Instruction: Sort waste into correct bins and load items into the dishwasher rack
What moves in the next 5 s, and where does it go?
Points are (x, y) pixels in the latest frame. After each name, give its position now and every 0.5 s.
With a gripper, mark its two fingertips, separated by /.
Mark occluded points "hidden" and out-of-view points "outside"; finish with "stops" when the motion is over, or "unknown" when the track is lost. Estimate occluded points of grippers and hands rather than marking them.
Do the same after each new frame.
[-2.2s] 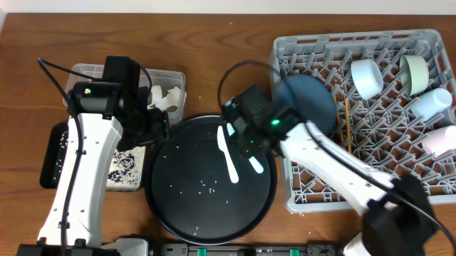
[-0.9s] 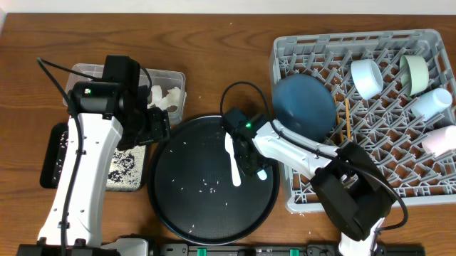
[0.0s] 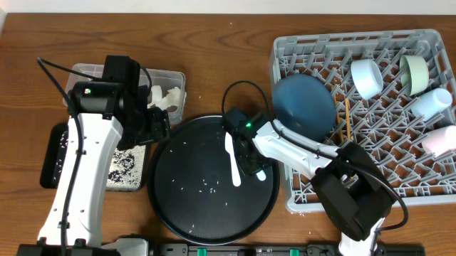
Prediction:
white plastic knife: (232, 158) (232, 158) (229, 158) (229, 159) (229, 159) (228, 158) (227, 158) (227, 158) (229, 160) (235, 156) (244, 147)
light blue plastic knife: (248, 154) (244, 148) (217, 157) (211, 160) stops
robot's left gripper: (142, 140)/(169, 134) (142, 140)/(169, 134) (142, 140)/(169, 134) (142, 140)/(169, 134) (114, 149)/(142, 137) (110, 151)/(136, 137) stops
robot's right gripper: (256, 165)/(258, 164) (253, 159)/(255, 158) (251, 155)/(253, 154) (239, 151)/(249, 146) (226, 161)/(237, 157) (221, 162)/(235, 157) (224, 157)/(228, 156) (226, 157)/(226, 157) (229, 158)/(229, 158) (235, 159)/(235, 159) (246, 144)/(246, 144)

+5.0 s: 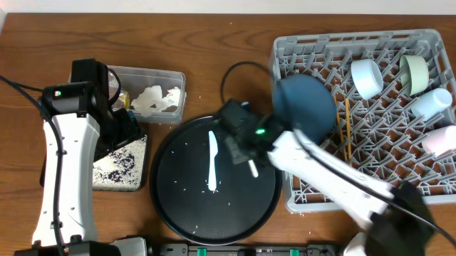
white plastic knife: (244, 147) (314, 124) (358, 119) (358, 122) (355, 126) (352, 130) stops
light blue plastic knife: (212, 161) (212, 161) (212, 161) (212, 161) (212, 161) (212, 161) (212, 161) (212, 161) (215, 160) (221, 158) (222, 156)
robot's right gripper: (246, 144)/(246, 144) (318, 120)/(318, 120) (358, 115)/(358, 115) (359, 118)/(359, 118) (352, 122)/(366, 119) (329, 120)/(345, 119) (243, 135)/(262, 129) (205, 161)/(225, 156) (217, 155)/(220, 154) (223, 155)/(223, 155) (222, 152)/(222, 152)

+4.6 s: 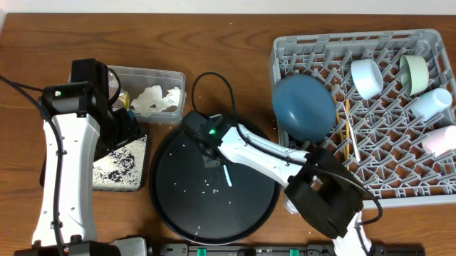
light blue plastic knife: (222, 158) (222, 156) (271, 138) (319, 120) (351, 114) (354, 125) (351, 131) stops
robot's left gripper: (110, 150)/(136, 137) (110, 150)/(136, 137) (110, 150)/(136, 137) (110, 150)/(136, 137) (110, 150)/(136, 137) (110, 150)/(136, 137) (113, 146)/(140, 133) (145, 135)/(183, 132) (130, 150)/(170, 145) (112, 170)/(153, 164) (109, 175)/(152, 169)
robot's right gripper: (221, 153)/(221, 153) (223, 152)/(223, 152) (244, 134)/(244, 134) (315, 107)/(315, 107) (359, 109)/(359, 109) (351, 117)/(363, 114) (328, 119)/(355, 117) (312, 94)/(346, 90) (327, 112)/(365, 112) (340, 149)/(382, 148) (336, 179)/(376, 179)

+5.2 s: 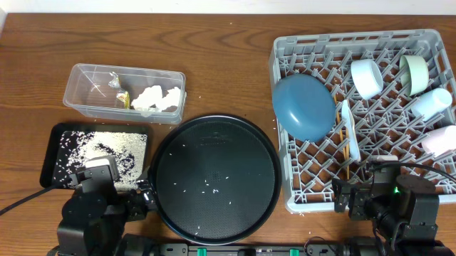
robot's left gripper: (109, 175)/(152, 169) (109, 175)/(152, 169) (109, 175)/(152, 169) (110, 175)/(152, 169) (110, 175)/(152, 169) (110, 175)/(152, 169) (109, 177)/(151, 171) (114, 173)/(150, 163) (117, 149)/(152, 141) (121, 148)/(156, 143) (121, 148)/(157, 143)
robot's right gripper: (336, 179)/(376, 179) (339, 180)/(381, 180) (338, 156)/(381, 151) (336, 142)/(378, 140) (333, 146)/(374, 143) stops

